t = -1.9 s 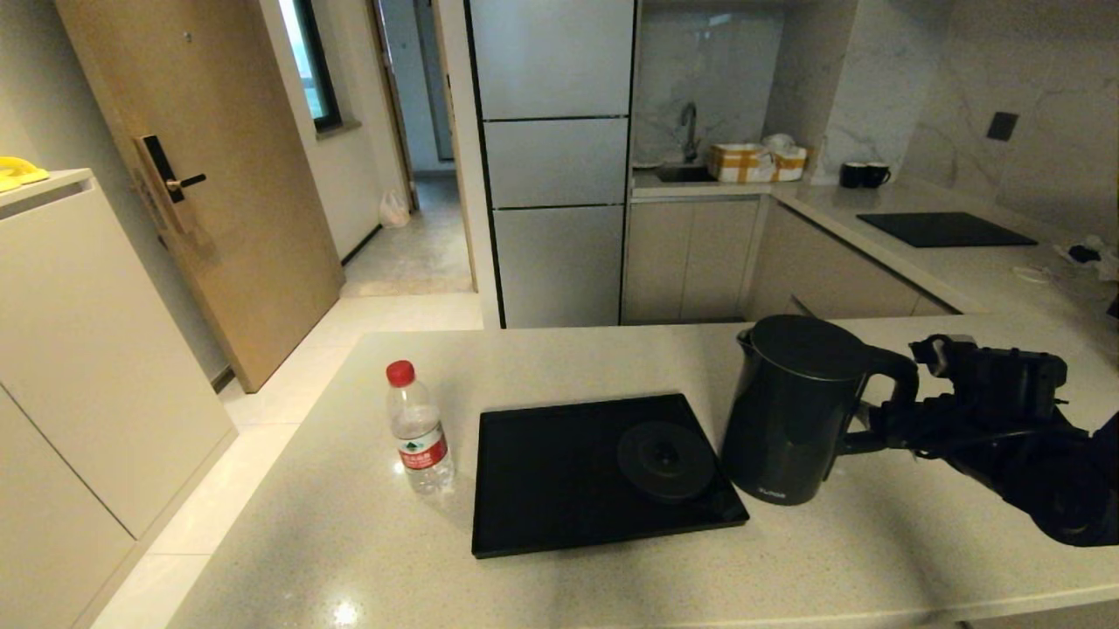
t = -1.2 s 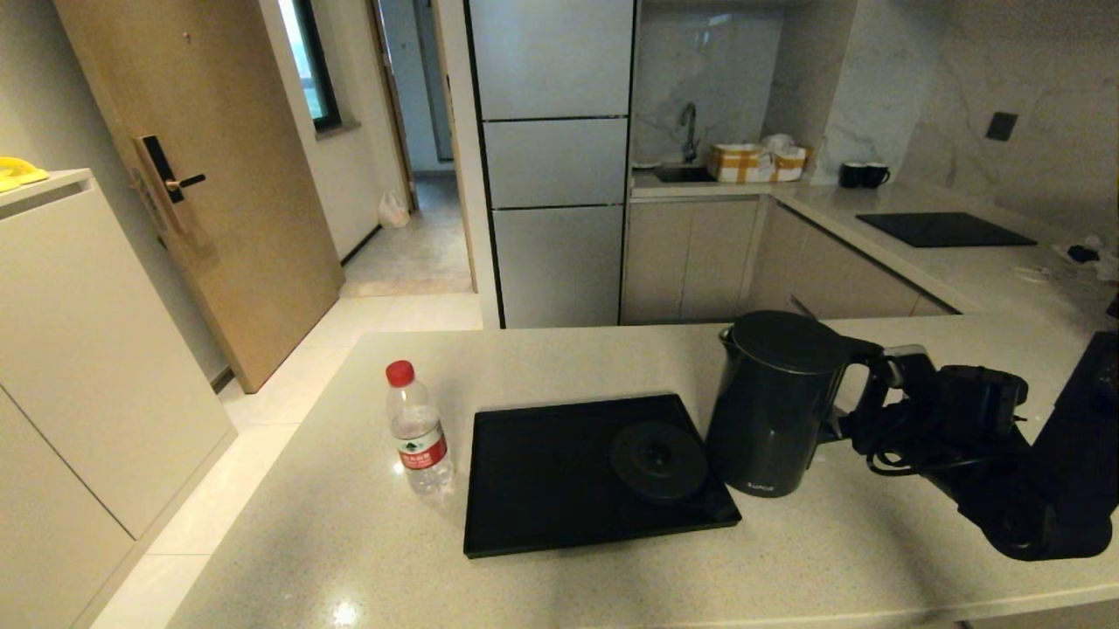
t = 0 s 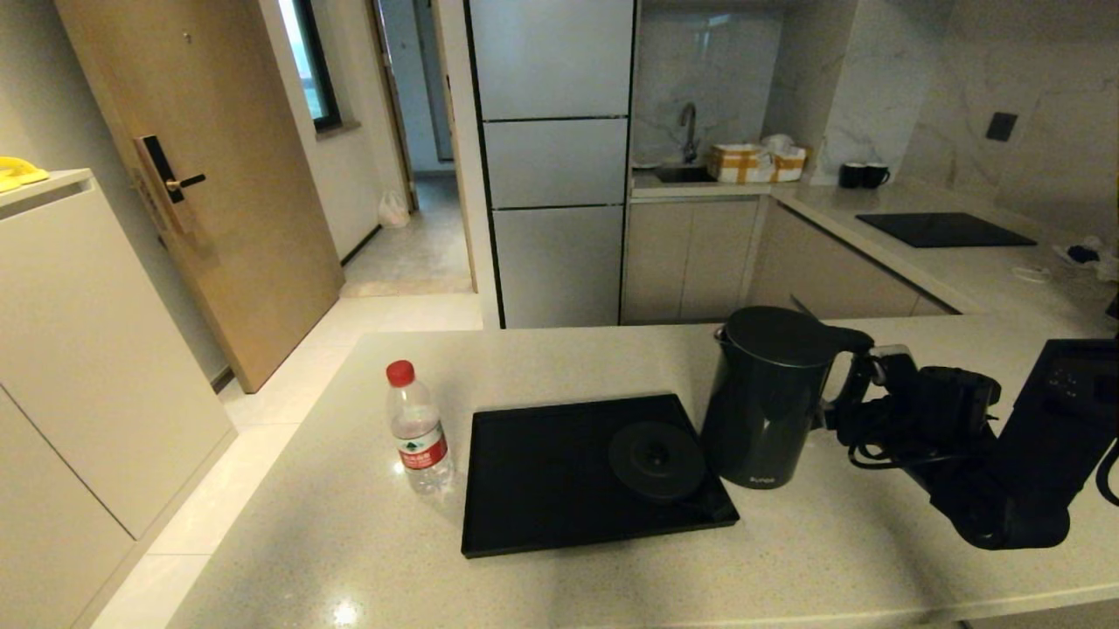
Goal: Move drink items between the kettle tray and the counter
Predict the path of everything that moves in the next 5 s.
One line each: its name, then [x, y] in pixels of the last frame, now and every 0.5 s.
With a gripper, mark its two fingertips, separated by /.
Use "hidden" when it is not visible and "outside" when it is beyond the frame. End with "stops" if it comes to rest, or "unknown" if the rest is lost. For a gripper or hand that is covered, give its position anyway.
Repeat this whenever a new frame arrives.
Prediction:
black electric kettle: [776, 397] [783, 392] [787, 395] [792, 398] [780, 408] [776, 396] [747, 369] [694, 360] [650, 383] [639, 392] [655, 394]
robot's right gripper: [812, 398]/[881, 387] [834, 398]/[863, 395] [851, 390]/[868, 388] [859, 375]/[876, 374] [845, 368]/[862, 367] [847, 352]/[864, 351] [830, 326]/[848, 325] [760, 304]/[778, 302] [714, 334]/[730, 333] [704, 348]/[720, 347] [723, 356]/[739, 355]

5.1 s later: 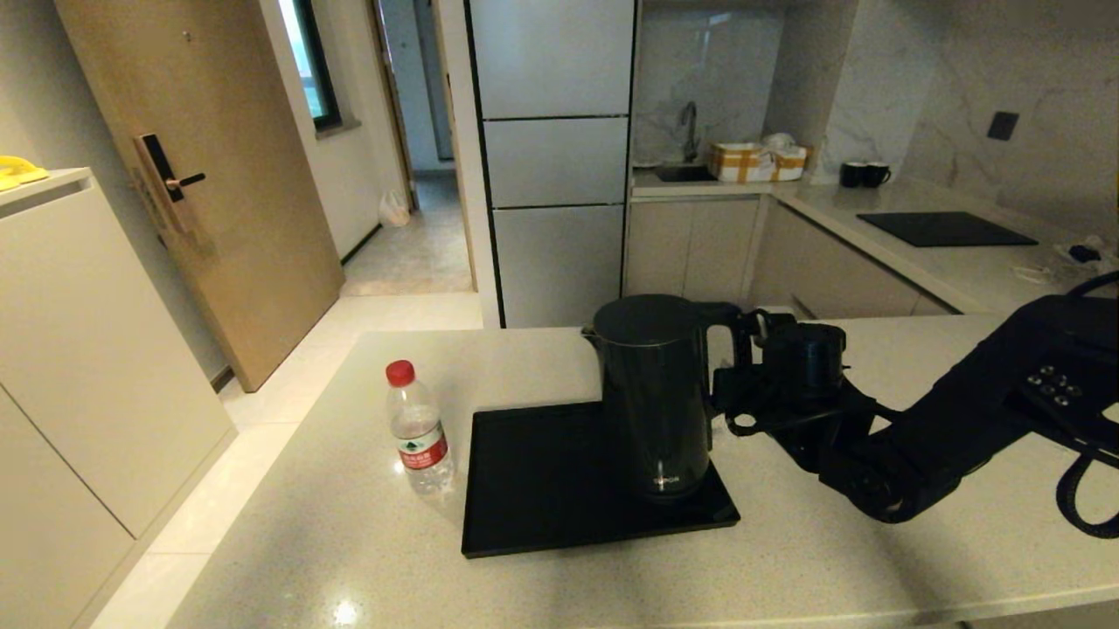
robot's right gripper: [728, 361]/[744, 360] [734, 384]/[749, 383] [730, 404]/[744, 403] stops

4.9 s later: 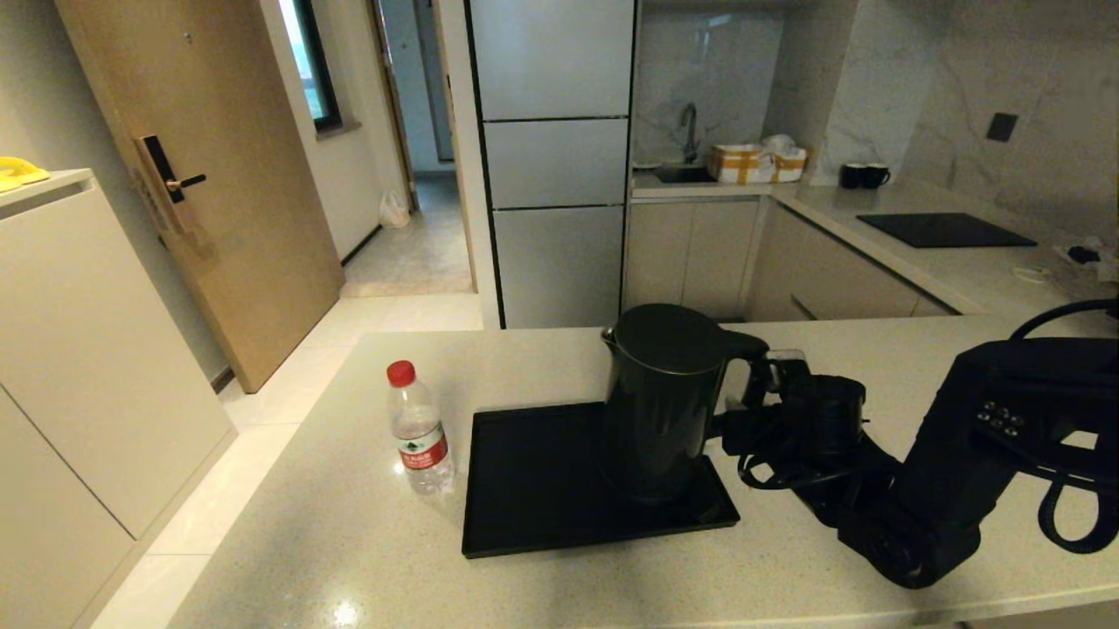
robot's right gripper: [733, 402]/[748, 401] [722, 403]/[766, 399] [716, 397]/[778, 392] [722, 393]/[794, 388] [746, 388]/[828, 383] [862, 379]/[915, 377] outside outside outside outside outside

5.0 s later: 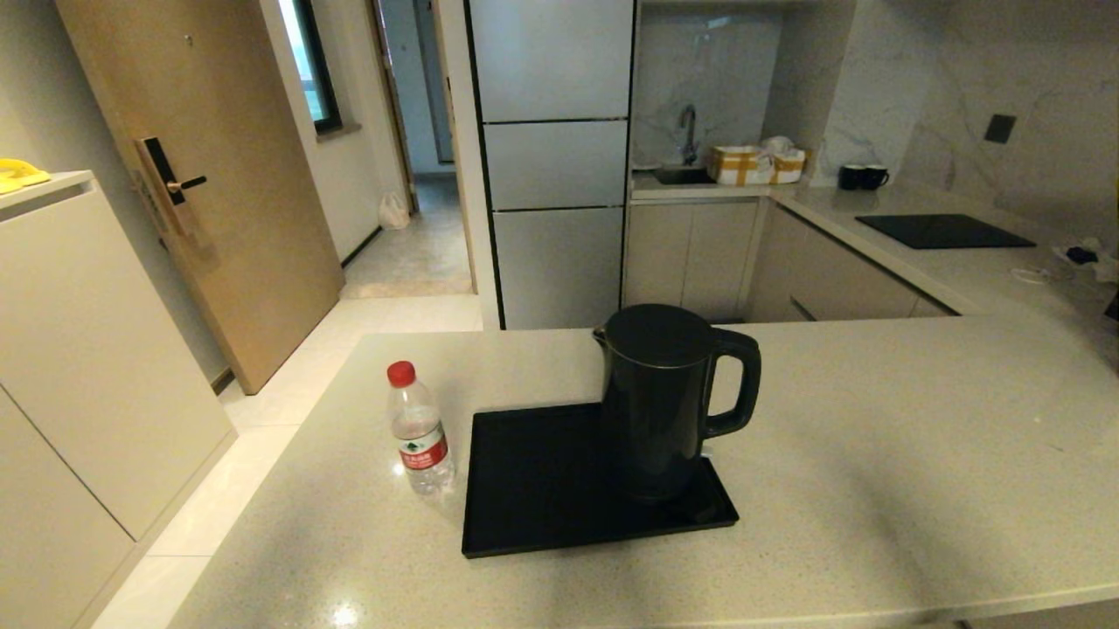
robot's left gripper: outside outside outside [249, 486]/[253, 487] [371, 448]/[399, 450] [376, 461]/[439, 470] [372, 440]/[446, 448] [371, 427]/[446, 435] [388, 414]/[460, 425] [394, 406]/[465, 418] [387, 399]/[457, 407]

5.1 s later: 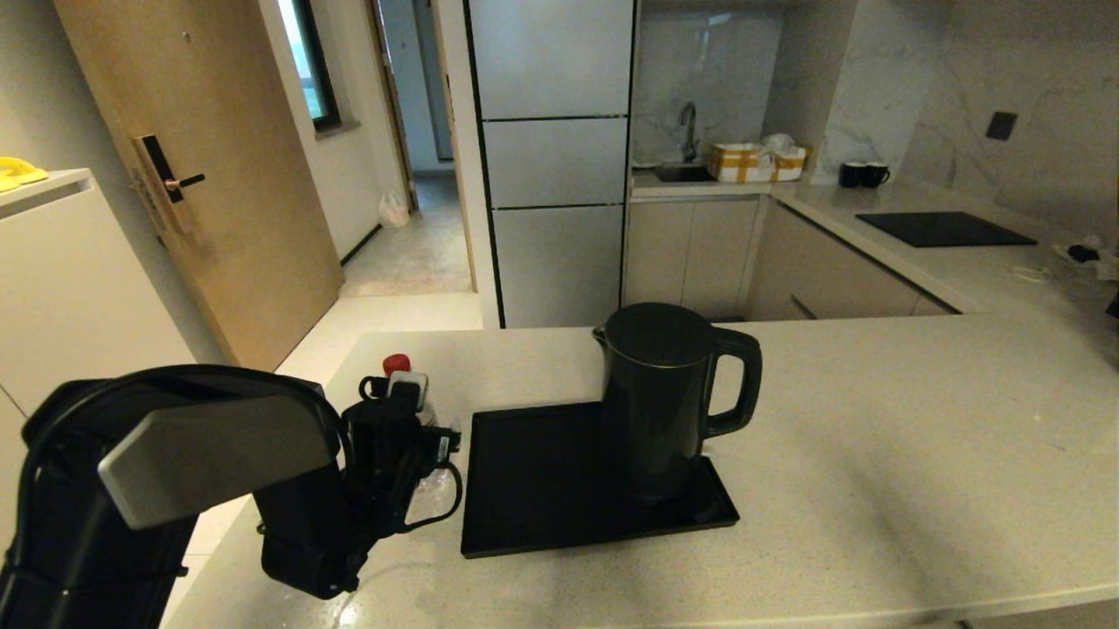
water bottle with red cap: [414, 425] [416, 421] [433, 420] [472, 424] [522, 449] [521, 460] [512, 460] [502, 460] stops
robot's left gripper: [386, 399]/[457, 408] [396, 402]/[439, 407] [418, 405]/[454, 409] [459, 402]/[497, 410] [511, 433]/[549, 445] [498, 441]/[559, 459] [476, 439]/[548, 457] [435, 425]/[520, 444] [407, 405]/[476, 421] [222, 348]/[228, 348] outside

